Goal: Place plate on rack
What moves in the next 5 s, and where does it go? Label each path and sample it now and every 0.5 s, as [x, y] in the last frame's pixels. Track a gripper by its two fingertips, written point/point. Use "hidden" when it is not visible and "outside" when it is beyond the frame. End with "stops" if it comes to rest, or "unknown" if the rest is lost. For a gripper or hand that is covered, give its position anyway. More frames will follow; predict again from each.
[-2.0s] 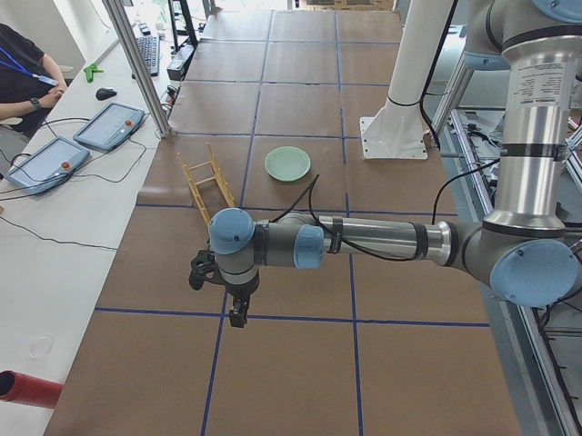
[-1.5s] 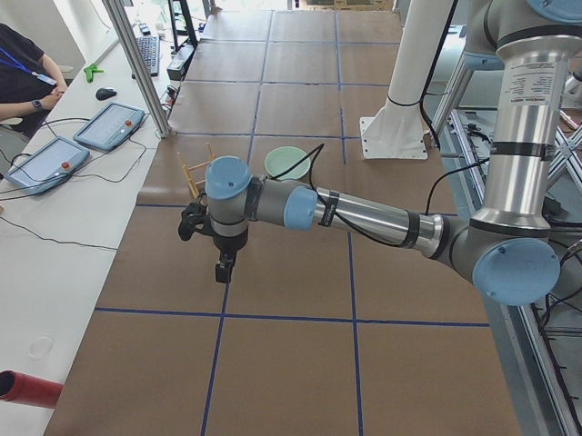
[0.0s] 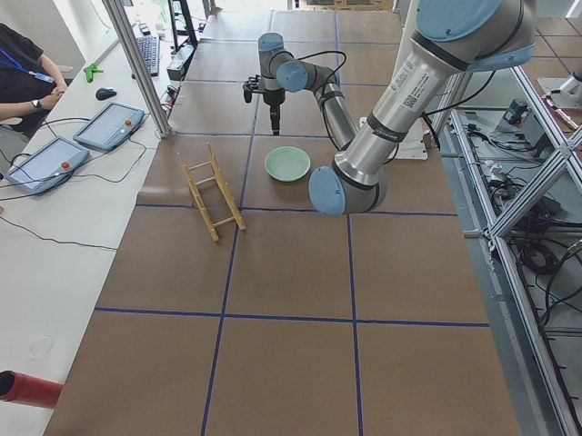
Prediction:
light green plate: [287, 163] [287, 163] [287, 163] [287, 163] [287, 163] [287, 163] [288, 163] [292, 163] [284, 151] [275, 138] [249, 123]
robot's left gripper: [275, 136]/[276, 121] [284, 142]/[283, 129] [289, 153]/[287, 140] [290, 154]/[290, 143] [291, 156]/[290, 145] [292, 156]/[292, 147] [292, 153]/[292, 149] [292, 149]/[292, 148] [288, 133]/[288, 133] [256, 112]/[256, 112] [232, 93]/[232, 92]

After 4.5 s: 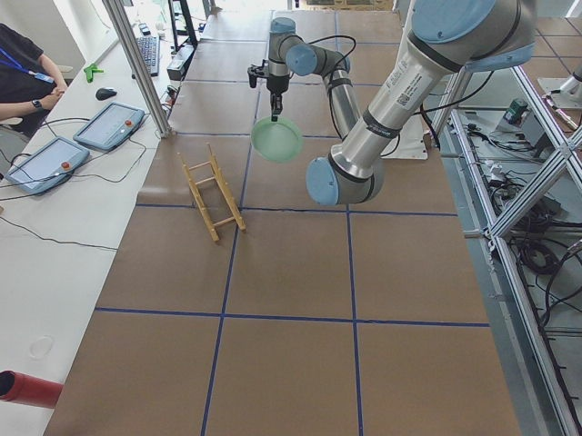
light green plate: [276, 139] [251, 124] [228, 111] [224, 119] [220, 127] [206, 128] [190, 129] [177, 131] [181, 135] [186, 139] [189, 144]
robot's left gripper: [258, 113]/[258, 113] [233, 94]/[233, 93] [231, 84]/[231, 83] [232, 88]/[232, 87] [226, 99]/[226, 98] [207, 92]/[207, 91] [190, 99]/[190, 98] [180, 106]/[180, 105] [184, 109]/[184, 109] [187, 114]/[187, 114] [192, 122]/[192, 121]

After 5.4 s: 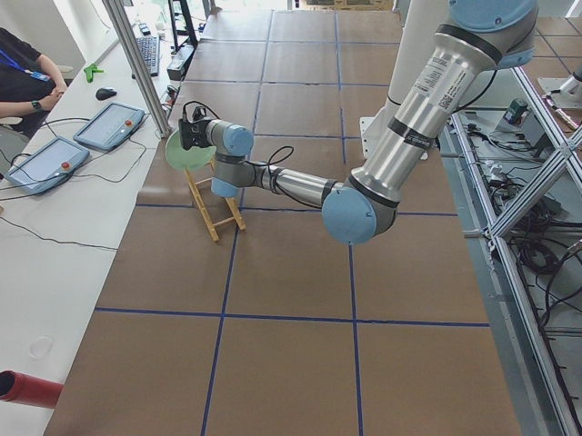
robot's left gripper: [192, 130]/[192, 129] [194, 135]/[193, 128] [196, 146]/[193, 120] [192, 153]/[194, 127] [190, 174]/[196, 148] [199, 218]/[210, 194] [203, 269]/[219, 244] [230, 323]/[243, 292] [252, 338]/[261, 305] [259, 320]/[266, 288] [258, 315]/[265, 283]

